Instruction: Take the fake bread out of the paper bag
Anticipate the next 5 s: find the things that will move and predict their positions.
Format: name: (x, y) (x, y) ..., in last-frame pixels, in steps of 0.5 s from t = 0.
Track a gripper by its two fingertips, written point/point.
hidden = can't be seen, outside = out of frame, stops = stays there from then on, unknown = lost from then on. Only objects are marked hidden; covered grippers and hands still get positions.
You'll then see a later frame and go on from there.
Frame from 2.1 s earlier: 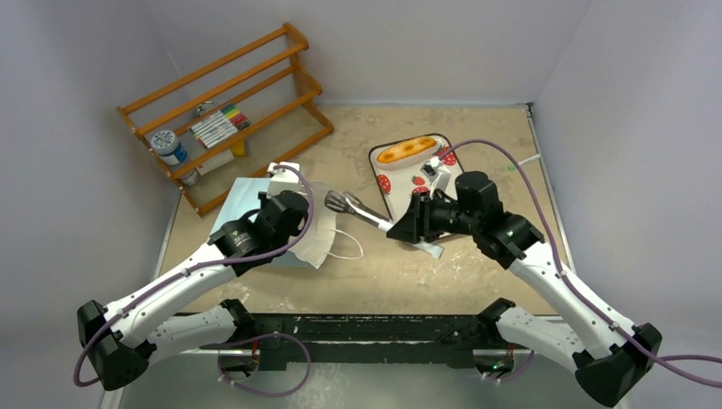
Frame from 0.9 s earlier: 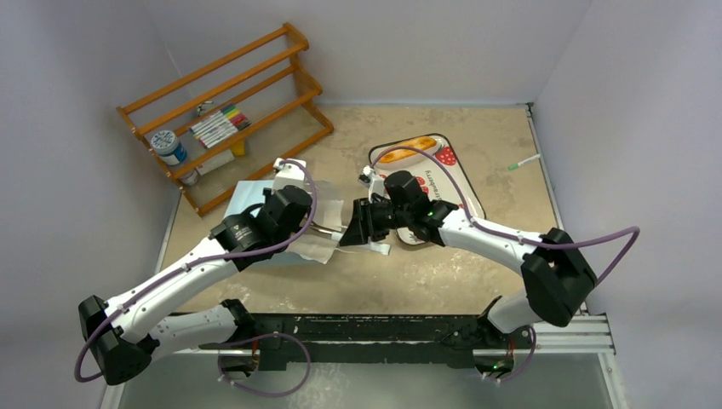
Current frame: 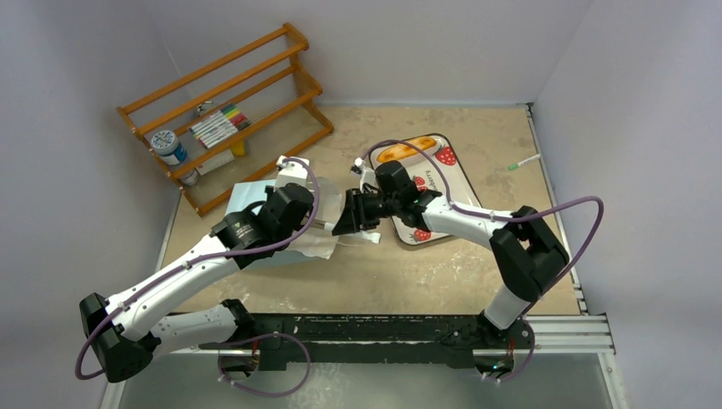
metal tongs with white handles: (325, 226) (333, 224) (331, 227) (325, 224) (331, 222) (337, 220) (335, 222) (327, 220) (327, 217) (343, 219) (366, 226)
robot's left gripper: (289, 206)/(291, 206) (289, 204)/(290, 204) (290, 204)/(292, 204) (292, 205)/(294, 205) (287, 205)/(289, 205) (281, 205)/(282, 205) (284, 206)/(286, 206) (287, 208)/(288, 208) (287, 208)/(288, 209) (278, 207)/(279, 207) (270, 203)/(272, 203)
robot's right gripper: (333, 233)/(341, 231) (340, 230)/(346, 229) (340, 234)/(346, 233) (334, 229)/(340, 228) (340, 228)/(346, 226) (346, 228)/(351, 226) (343, 231)/(352, 229) (335, 224)/(344, 222) (338, 223)/(340, 223) (350, 223)/(352, 222) (369, 233)/(372, 232)

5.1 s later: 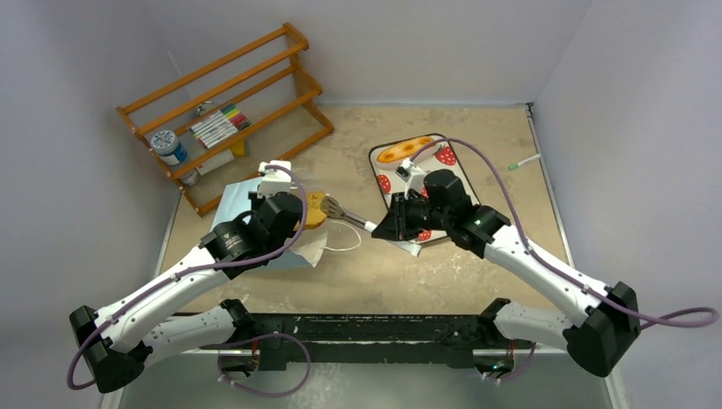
light blue paper bag: (270, 224) (269, 225) (270, 224) (271, 224) (273, 223) (274, 223) (276, 223) (278, 223) (283, 223) (287, 224) (289, 226)
metal tongs with white handles: (370, 227) (410, 207) (439, 202) (462, 199) (457, 197) (452, 207) (441, 217) (441, 217) (441, 217) (442, 219) (436, 214)
fake bread slice: (311, 210) (361, 178) (405, 169) (442, 165) (438, 168) stops
robot's left gripper: (270, 203)/(272, 204) (272, 205)/(273, 205) (275, 206)/(276, 207) (281, 206)/(282, 206) (285, 206)/(286, 207) (287, 205)/(288, 206) (288, 205)/(289, 206) (289, 206)/(291, 206) (301, 208)/(302, 209) (309, 212)/(315, 214) (310, 198)/(320, 201)
robot's right gripper: (374, 232)/(377, 231) (411, 213)/(415, 213) (442, 196)/(446, 198) (461, 206)/(464, 208) (456, 203)/(459, 205) (450, 203)/(460, 212) (449, 205)/(462, 216) (446, 218)/(459, 228) (444, 219)/(456, 229) (447, 222)/(450, 225) (451, 222)/(451, 222)

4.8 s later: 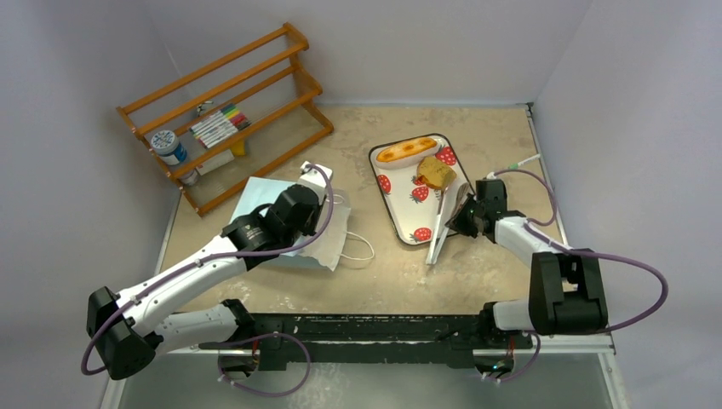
metal tongs with white handles: (443, 221) (428, 205) (406, 195) (396, 200) (386, 205) (380, 204) (377, 201) (371, 203) (370, 204) (383, 204) (405, 199)
robot's left gripper: (309, 210)/(316, 213) (323, 190)/(334, 194) (365, 191)/(378, 197) (364, 186)/(380, 193) (355, 180)/(373, 184) (353, 176)/(370, 178) (360, 174)/(363, 174) (347, 177)/(349, 177) (328, 182)/(330, 182) (335, 183)/(355, 182) (327, 176)/(355, 176)
robot's right gripper: (448, 224)/(449, 224) (448, 212)/(448, 212) (412, 197)/(412, 197) (392, 200)/(392, 200) (384, 203)/(384, 203) (380, 206)/(380, 206) (379, 201)/(379, 201) (386, 203)/(386, 203) (385, 205)/(385, 205) (399, 203)/(399, 203) (414, 200)/(414, 200)

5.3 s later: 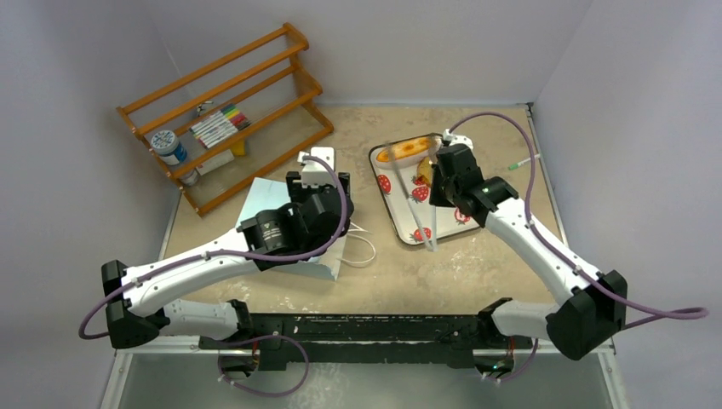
metal tongs with white handles: (421, 194) (420, 194) (421, 193) (420, 197) (419, 201) (418, 207) stops
robot's left gripper: (313, 186)/(341, 187) (315, 202)/(345, 205) (320, 219)/(351, 227) (320, 231)/(351, 240) (317, 229)/(343, 238) (322, 223)/(332, 226) (316, 218)/(325, 220) (312, 212)/(321, 214) stops
robot's right gripper: (433, 194)/(433, 194) (430, 195)/(430, 195) (432, 194)/(432, 194) (430, 197)/(430, 197) (430, 200)/(430, 200) (428, 205)/(430, 205) (422, 201)/(435, 201) (419, 195)/(440, 196) (403, 211)/(427, 209) (406, 216)/(431, 213) (413, 217)/(441, 215)

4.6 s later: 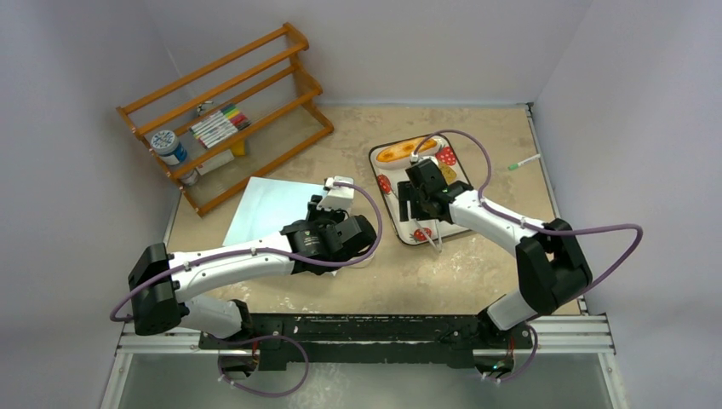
metal tongs with white handles: (420, 211) (420, 211) (420, 211) (421, 209) (422, 206) (419, 202) (415, 205) (407, 219) (398, 233) (386, 244) (371, 250)
robot's left gripper: (312, 209)/(319, 211) (312, 209)/(319, 210) (313, 209)/(319, 210) (312, 208)/(318, 209) (310, 207)/(316, 208) (306, 209)/(311, 209) (300, 208)/(305, 208) (295, 208)/(299, 208) (298, 206)/(302, 206) stops
robot's right gripper: (406, 215)/(431, 212) (413, 218)/(442, 215) (411, 225)/(438, 221) (412, 219)/(434, 216) (415, 215)/(433, 213) (413, 211)/(429, 209) (413, 213)/(428, 212) (400, 224)/(414, 222) (395, 237)/(406, 234) (387, 254)/(397, 250) (374, 257)/(384, 254)

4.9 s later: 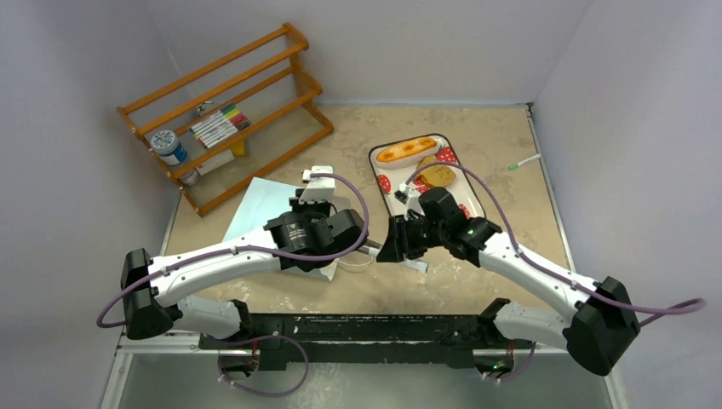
metal tongs with white handles: (376, 252) (358, 246) (352, 243) (346, 238) (340, 231) (330, 227) (326, 224) (333, 227) (341, 231) stops
robot's right gripper: (378, 258)/(388, 255) (364, 253)/(374, 251) (361, 249)/(365, 248) (356, 250)/(363, 250) (350, 239)/(357, 241) (341, 234)/(348, 237) (336, 231)/(342, 233) (342, 236)/(347, 237) (352, 239)/(356, 240) stops

